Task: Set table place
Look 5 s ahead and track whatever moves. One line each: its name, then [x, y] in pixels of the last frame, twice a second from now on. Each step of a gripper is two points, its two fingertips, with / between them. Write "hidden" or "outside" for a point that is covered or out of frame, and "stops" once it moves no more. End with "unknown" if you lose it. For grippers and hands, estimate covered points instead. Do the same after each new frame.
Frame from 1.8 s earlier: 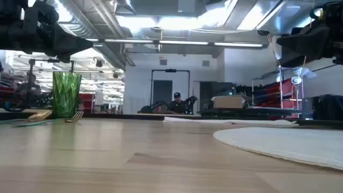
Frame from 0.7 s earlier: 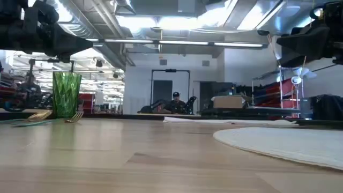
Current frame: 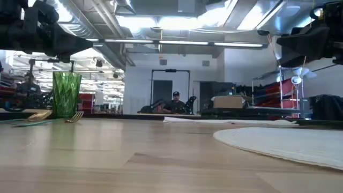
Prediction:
left gripper: [93, 45]/[92, 43] [93, 45]/[92, 43] [93, 45]/[92, 43] [93, 44]/[92, 42] [95, 33]/[94, 31] [106, 29]/[106, 28] [132, 61]/[133, 59] [158, 92]/[160, 91] [168, 107]/[170, 106] [166, 117]/[168, 116] [156, 122]/[158, 122]
right gripper: [277, 42]/[277, 40] [277, 42]/[277, 40] [277, 42]/[277, 40] [277, 42]/[277, 40] [277, 42]/[277, 40] [277, 41]/[277, 40] [277, 40]/[277, 39] [277, 39]/[277, 38] [274, 34]/[274, 33] stops

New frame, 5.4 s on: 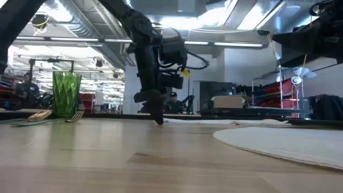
white cloth napkin: [223, 122] [211, 122] [205, 124] [199, 125] [193, 126] [185, 128] [178, 130] [168, 132] [143, 130] [137, 130] [135, 131]
left gripper: [159, 124]/[162, 124] [173, 102]/[175, 101] [169, 111]/[171, 110] [165, 120]/[168, 119] [161, 127]/[165, 126] [158, 129]/[163, 129] [155, 131]/[160, 131] [150, 128]/[155, 127] [134, 103]/[137, 102] [121, 103]/[126, 102] [108, 112]/[113, 111]
right gripper: [273, 38]/[272, 36] [273, 40]/[272, 38] [267, 56]/[266, 55] [261, 73]/[260, 71] [253, 88]/[251, 87] [236, 101]/[235, 99] [220, 113]/[218, 112] [204, 121]/[202, 120] [190, 110]/[189, 109] [196, 114]/[194, 113] [192, 117]/[190, 116]

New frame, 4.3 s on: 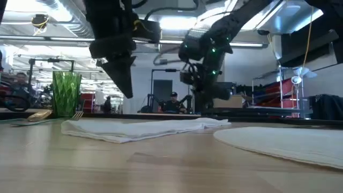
white cloth napkin: [138, 130] [136, 131] [134, 131] [142, 133] [166, 135] stops
left gripper: [128, 99]/[132, 98] [114, 108]/[119, 107] [101, 117]/[106, 116] [100, 123]/[107, 122] [127, 123]/[134, 120] [130, 109]/[135, 106] [133, 95]/[137, 92] [146, 85]/[149, 83] [165, 89]/[167, 87] [178, 107]/[180, 106] [173, 118]/[175, 117]
right gripper: [198, 113]/[196, 112] [194, 116]/[192, 115] [190, 118]/[188, 117] [186, 121]/[184, 119] [183, 122]/[181, 120] [184, 120]/[181, 119] [184, 119]/[182, 118] [197, 77]/[194, 75] [218, 69]/[215, 67] [219, 82]/[216, 80] [219, 84]/[217, 83]

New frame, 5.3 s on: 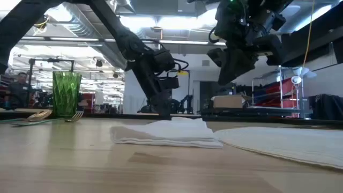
left gripper: [167, 121]/[169, 120] [154, 119]/[156, 118] [145, 118]/[147, 117] [152, 120]/[154, 119] [147, 117]/[149, 116] [147, 88]/[149, 87] [143, 60]/[146, 58] [131, 48]/[135, 46] [116, 43]/[120, 41] [111, 42]/[115, 40] [109, 42]/[113, 40]
right gripper: [221, 86]/[219, 84] [223, 86]/[220, 84] [223, 86]/[221, 84] [223, 86]/[221, 84] [223, 87]/[220, 85] [224, 81]/[221, 78] [232, 80]/[225, 77] [231, 102]/[218, 97] [222, 137]/[201, 127] [216, 145]/[198, 135] [211, 146]/[199, 136]

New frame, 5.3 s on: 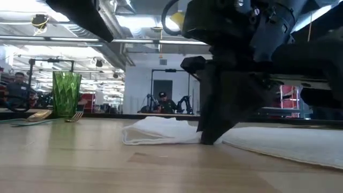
white cloth napkin: [168, 132] [161, 105] [165, 93] [170, 88] [169, 95] [167, 99] [167, 107] [168, 113] [169, 118] stops
left gripper: [109, 42]/[113, 40] [106, 35]/[109, 32] outside outside outside outside outside outside outside outside [95, 13]/[98, 9]
right gripper: [207, 144]/[202, 135] [189, 84]/[185, 74] [179, 59]/[176, 52] [171, 50]/[168, 44] [166, 63]/[164, 59] [163, 72]/[161, 70] [167, 86]/[165, 84] [168, 88]/[166, 86] [169, 90]/[167, 88] [171, 104]/[169, 102] [174, 116]/[172, 114]

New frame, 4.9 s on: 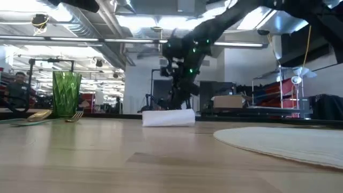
white cloth napkin: [169, 118] [169, 118] [168, 118] [163, 119] [158, 120] [156, 121] [156, 121] [157, 121] [157, 121] [155, 121] [151, 118]
right gripper: [173, 115]/[171, 114] [180, 117]/[178, 115] [173, 118]/[170, 116] [165, 111]/[162, 112] [156, 105]/[154, 109] [153, 104]/[151, 108] [156, 113]/[154, 114] [160, 121]/[158, 119] [160, 122]/[158, 120] [157, 116]/[155, 114] [145, 105]/[143, 103]

